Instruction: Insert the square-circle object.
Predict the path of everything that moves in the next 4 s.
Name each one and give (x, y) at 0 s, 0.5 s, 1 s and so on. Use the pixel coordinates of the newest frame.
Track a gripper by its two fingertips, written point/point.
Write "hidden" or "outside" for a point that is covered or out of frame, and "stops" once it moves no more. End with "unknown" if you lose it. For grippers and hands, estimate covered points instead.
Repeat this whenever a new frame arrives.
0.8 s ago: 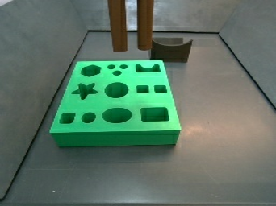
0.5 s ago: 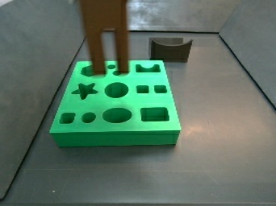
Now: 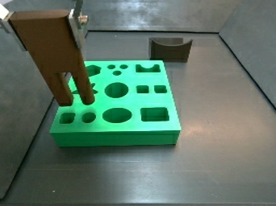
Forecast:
brown two-pronged square-circle peg: (56, 53) (48, 72) (55, 76) (58, 77) (59, 77) (58, 76) (62, 82) (69, 93) (72, 100)
gripper: (67, 44)/(39, 45) (59, 62)/(33, 63) (66, 65)/(39, 67) (73, 68)/(46, 70) (71, 67)/(44, 68) (64, 64)/(38, 65) (75, 75)/(50, 75) (79, 86)/(54, 85) (82, 95)/(58, 95)

